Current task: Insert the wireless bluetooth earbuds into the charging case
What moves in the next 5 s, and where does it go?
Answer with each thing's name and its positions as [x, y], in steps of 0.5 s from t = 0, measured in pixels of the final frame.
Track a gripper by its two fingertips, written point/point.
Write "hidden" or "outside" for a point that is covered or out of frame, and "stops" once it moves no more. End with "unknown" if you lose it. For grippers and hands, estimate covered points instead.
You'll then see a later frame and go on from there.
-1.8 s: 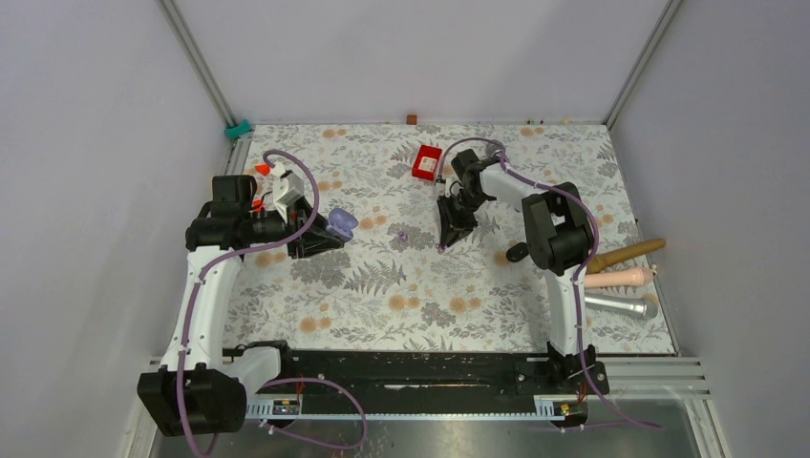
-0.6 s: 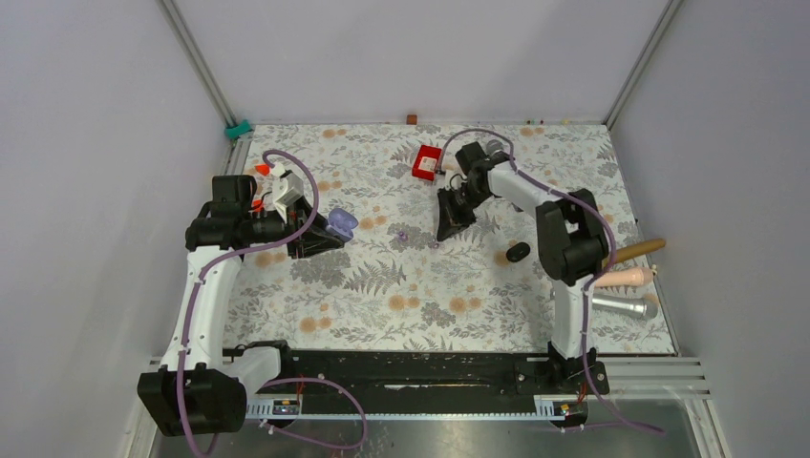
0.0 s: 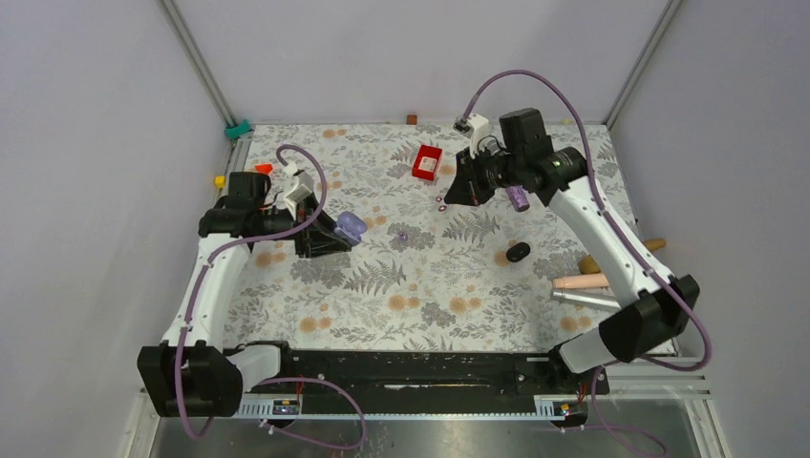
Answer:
lavender charging case: [351, 228] [384, 242] [398, 243] [405, 247] stops
purple earbud: [440, 202] [435, 226] [429, 239] [423, 252] [418, 251] [415, 251] [413, 251] stops
robot's left gripper: [352, 237]/[352, 245] [382, 252]/[381, 260] [400, 259]/[396, 267] [403, 256]/[400, 263] stops
robot's right gripper: [445, 199]/[445, 199] [441, 221]/[442, 220] [437, 236]/[437, 235] [426, 245]/[426, 244] [421, 245]/[421, 243] [418, 246]/[418, 245] [417, 247]/[418, 245] [418, 244]/[418, 243] [415, 246]/[415, 245] [412, 249]/[413, 246] [416, 255]/[420, 243]

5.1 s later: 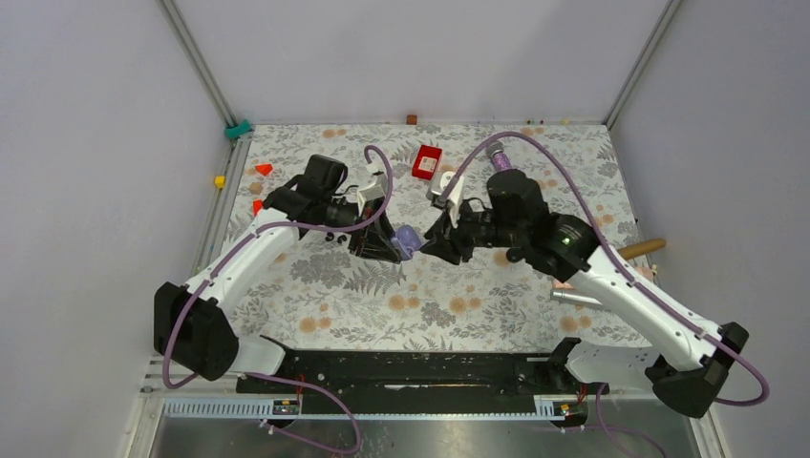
lavender charging case: [405, 242] [379, 224] [346, 235] [342, 238] stops
purple earbud: [408, 252] [381, 233] [347, 245] [343, 248] stops
purple earbud: hidden [401, 237] [401, 237] [406, 244] [410, 252] [420, 260] [426, 266] [425, 272] [416, 282] stops
robot's left gripper: [404, 251]/[402, 258] [378, 234]/[378, 243] [347, 242]/[347, 251] [339, 251]/[339, 259] stops
robot's right gripper: [421, 248]/[425, 235] [438, 201]/[446, 192] [406, 212]/[412, 209] [395, 233]/[401, 232] [399, 246]/[403, 245] [420, 258]/[423, 256] [429, 262]/[433, 260] [431, 269]/[435, 268] [417, 281]/[421, 280] [412, 270]/[414, 269] [416, 287]/[418, 286]

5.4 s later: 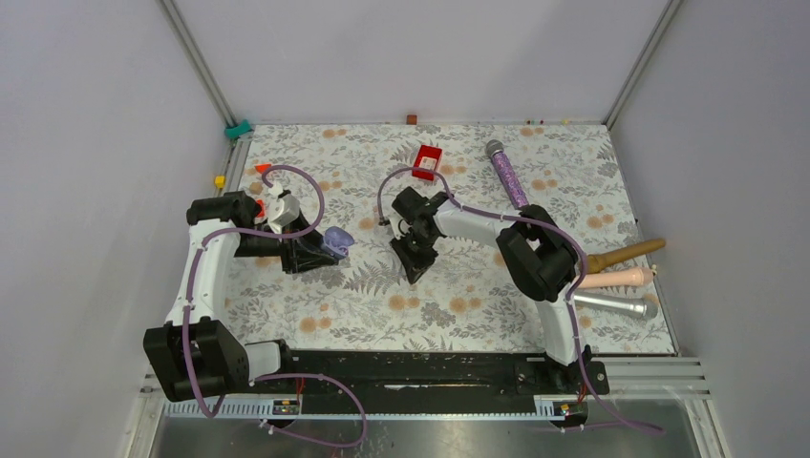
robot's right gripper: [411, 282]/[413, 280] [400, 277]/[403, 276] [401, 244]/[403, 242] [413, 259]/[416, 257] [413, 267]/[416, 265] [412, 277]/[415, 275] [411, 277]/[414, 276] [412, 272]/[416, 272] [408, 269]/[413, 269] [405, 269]/[411, 269] [404, 274]/[407, 274]

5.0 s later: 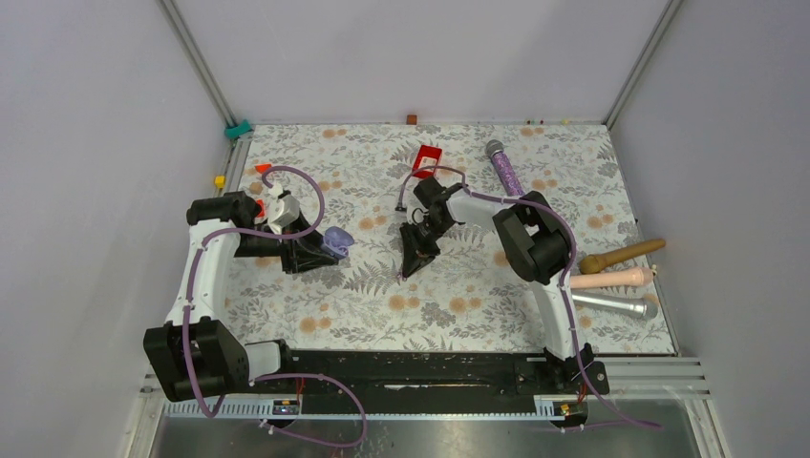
lavender charging case: [337, 242] [337, 241] [337, 239] [345, 220] [361, 207] [384, 209] [393, 217] [398, 225] [401, 230] stops
purple earbud: [339, 252] [339, 251] [340, 248] [349, 228] [366, 215] [389, 217] [398, 225] [403, 234] [404, 239] stops
purple earbud: [401, 277] [400, 272] [401, 248] [415, 216] [426, 200] [425, 210] [412, 216] [404, 222] [400, 227] stops
robot's left gripper: [338, 249]/[339, 258] [338, 249]/[339, 259] [339, 247]/[340, 256] [331, 215]/[332, 225] [370, 217]/[373, 226] [387, 215]/[390, 223] [397, 222]/[399, 230] [403, 233]/[405, 242] [405, 239]/[406, 247] stops
robot's right gripper: [404, 275]/[406, 275] [404, 276]/[404, 276] [406, 247]/[406, 247] [420, 210]/[420, 210] [440, 192]/[441, 191] [432, 209]/[432, 209] [415, 215]/[415, 214] [411, 218]/[412, 218] [407, 224]/[407, 224] stops

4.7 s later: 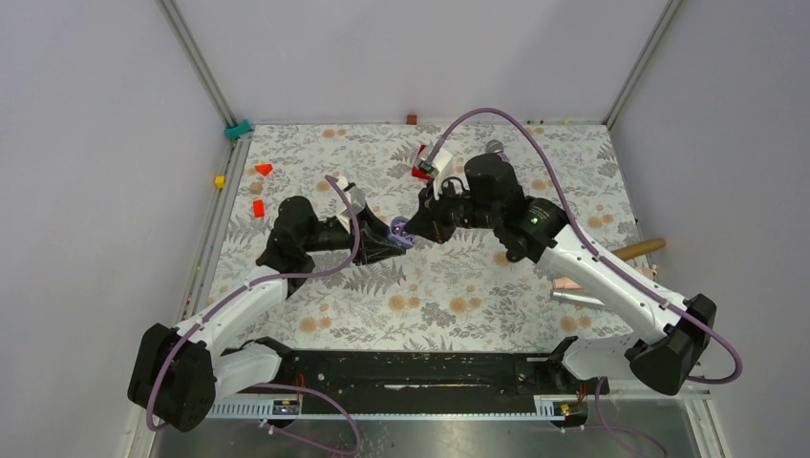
lavender charging case: [401, 233] [401, 233] [401, 233] [402, 234] [403, 239] [405, 245] [406, 248] [404, 249] [404, 249] [403, 237] [391, 208]
purple earbud: [399, 230] [397, 232] [396, 234] [396, 235] [397, 240] [398, 245] [399, 248] hidden hidden hidden hidden
robot's left gripper: [405, 240]/[406, 249] [405, 241]/[406, 250] [405, 241]/[406, 250] [405, 241]/[406, 249] [406, 246]/[406, 255] [408, 253]/[407, 262] [408, 255]/[407, 264] [408, 253]/[407, 262] [408, 251]/[407, 260] [407, 243]/[408, 252] [392, 212]/[397, 218]
robot's right gripper: [405, 227]/[405, 226] [403, 228]/[404, 227] [401, 231]/[402, 229] [403, 231]/[406, 226] [407, 226]/[409, 223] [406, 226]/[408, 223] [407, 232]/[410, 229] [407, 236]/[409, 233] [409, 232]/[423, 213] [438, 199]/[471, 181] [448, 191]/[482, 177]

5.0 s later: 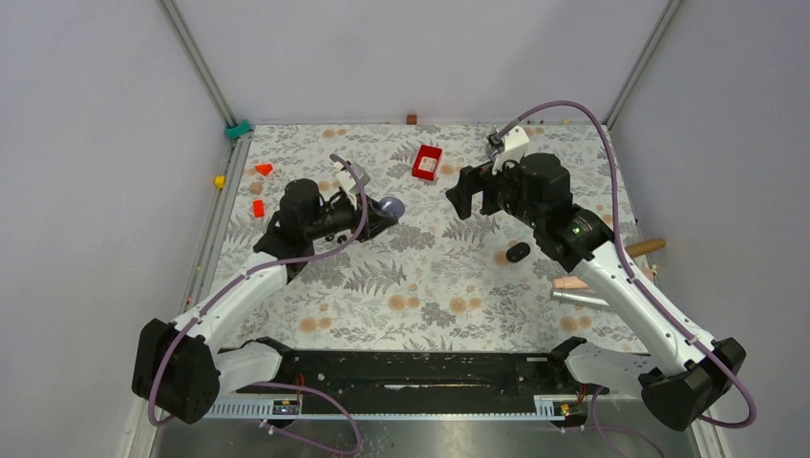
lavender charging case: [391, 207] [374, 181] [371, 181] [367, 199] [362, 207] [353, 205] [338, 204] [324, 204] stops
robot's left gripper: [392, 211]/[397, 218] [373, 181]/[380, 188] [366, 184]/[373, 187] [366, 216]/[373, 216] [362, 215]/[369, 213] [359, 214]/[366, 212] [325, 208]/[331, 204] [315, 213]/[336, 198] [300, 213]/[325, 196] [274, 177]/[307, 177] [292, 193]/[321, 205]
robot's right gripper: [448, 191]/[482, 177] [453, 188]/[487, 176] [458, 185]/[493, 174] [460, 185]/[494, 176] [461, 184]/[494, 175] [462, 184]/[495, 176] [462, 183]/[494, 176] [464, 182]/[497, 175] [491, 185]/[529, 171] [525, 249]/[550, 224] [527, 235]/[552, 215]

